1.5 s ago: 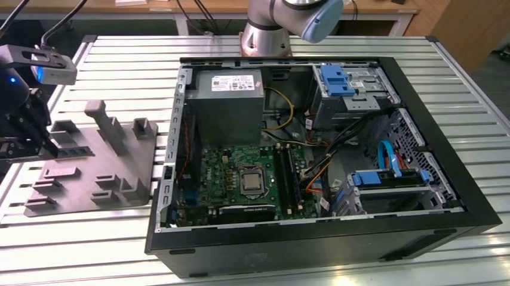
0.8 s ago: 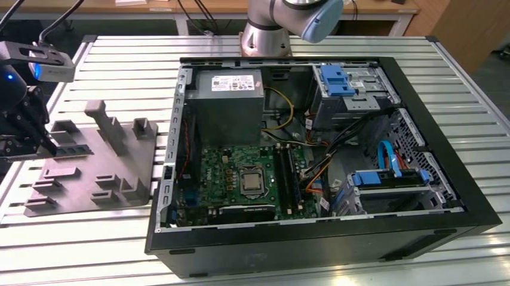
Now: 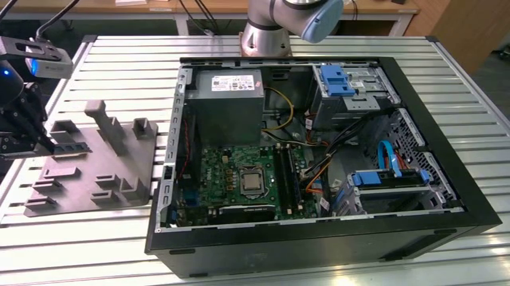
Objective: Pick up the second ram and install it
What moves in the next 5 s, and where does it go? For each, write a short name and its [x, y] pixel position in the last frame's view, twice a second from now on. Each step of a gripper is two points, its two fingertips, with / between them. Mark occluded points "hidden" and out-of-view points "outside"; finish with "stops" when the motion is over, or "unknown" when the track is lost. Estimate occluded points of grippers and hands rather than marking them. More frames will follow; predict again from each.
RAM stick: [45, 151] [43, 149] [41, 147] [39, 145] [37, 143] [35, 141] [33, 139] [30, 137] [28, 135] [26, 133] [24, 131]
gripper: [55, 158]/[54, 160] [53, 157]/[53, 159] [51, 155]/[51, 157] [49, 153]/[48, 155] [47, 151]/[46, 153] [46, 149]/[45, 151] [44, 148]/[43, 150] [42, 146]/[41, 148] [40, 144]/[40, 146] [39, 142]/[38, 144] [37, 141]/[37, 143]

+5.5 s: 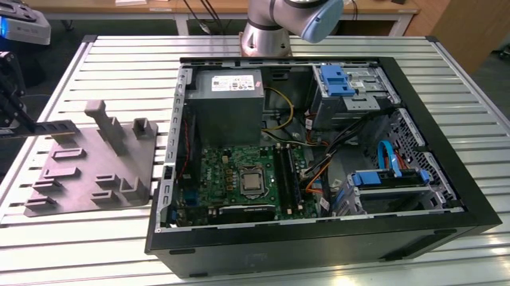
RAM stick: [22, 130] [18, 126] [15, 123] [12, 120] [7, 116] [3, 109] [1, 103] [0, 101] [1, 100] [3, 100] [13, 100]
gripper: [36, 139]/[35, 141] [34, 138]/[33, 140] [32, 135]/[31, 137] [28, 131]/[27, 134] [24, 127]/[23, 129] [19, 121]/[18, 123] [13, 115]/[12, 118] [11, 113]/[10, 115] [12, 113]/[11, 115] [20, 112]/[19, 114] [31, 112]/[30, 114]

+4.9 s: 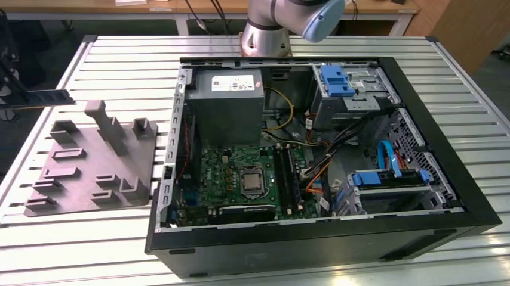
RAM stick: [11, 100] [22, 100] [31, 100] [39, 99] [48, 99] [56, 99] [65, 99] [75, 99] [84, 98] [93, 98] [102, 98]
gripper: [29, 112]/[28, 114] [39, 111]/[38, 113] [46, 111]/[45, 113] [53, 110]/[53, 113] [62, 110]/[61, 112] [70, 110]/[69, 112] [77, 109]/[77, 111] [86, 109]/[86, 111] [95, 108]/[95, 110] [104, 108]/[104, 110] [112, 107]/[111, 109]

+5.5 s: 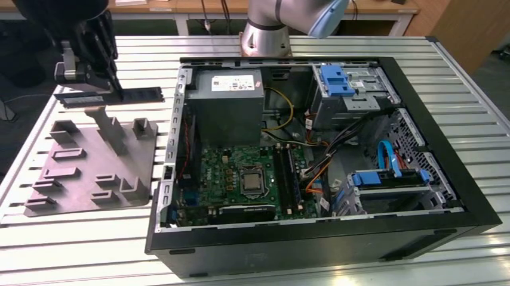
RAM stick: [109, 98] [118, 98] [127, 98] [134, 98] [139, 98] [142, 97] [147, 97] [155, 97] [163, 97] [171, 97] [181, 97]
gripper: [119, 107]/[118, 109] [127, 107]/[127, 109] [136, 106]/[136, 108] [143, 106]/[143, 108] [148, 106]/[147, 108] [151, 105]/[151, 108] [155, 105]/[155, 107] [162, 105]/[162, 107] [169, 105]/[169, 107] [177, 105]/[177, 107] [187, 104]/[187, 106]

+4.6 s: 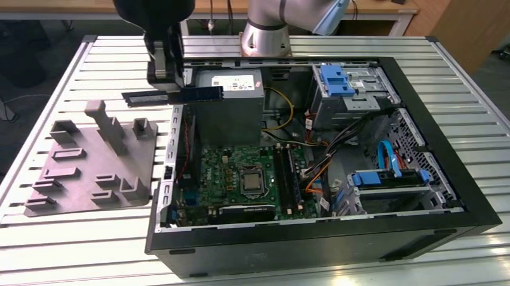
RAM stick: [173, 97] [182, 97] [188, 97] [194, 96] [202, 96] [210, 96] [220, 96] [231, 96] [245, 96] [259, 96] [264, 97]
gripper: [180, 104]/[180, 107] [189, 104]/[189, 106] [195, 104]/[195, 106] [201, 104]/[201, 106] [208, 103]/[208, 105] [216, 103]/[216, 105] [224, 103]/[224, 105] [235, 102]/[236, 104] [249, 102]/[249, 104] [262, 102]/[263, 104] [269, 102]/[269, 104]

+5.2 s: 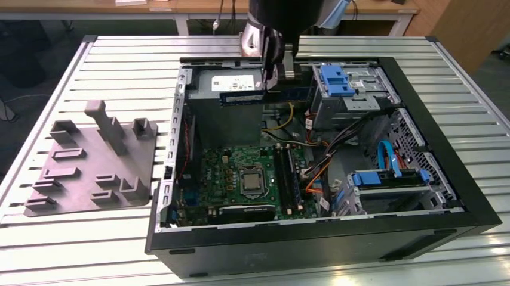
RAM stick: [265, 97] [266, 103] [269, 110] [275, 118] [275, 123] [274, 128] [274, 133] [273, 138] [273, 141] [272, 144] [272, 147]
gripper: [269, 102]/[269, 104] [269, 106]/[270, 108] [273, 116]/[274, 118] [280, 123]/[280, 125] [280, 130]/[281, 132] [280, 136]/[280, 138] [279, 139]/[280, 141] [279, 142]/[280, 144] [279, 143]/[280, 145] [279, 148]/[280, 150] [279, 150]/[280, 152]

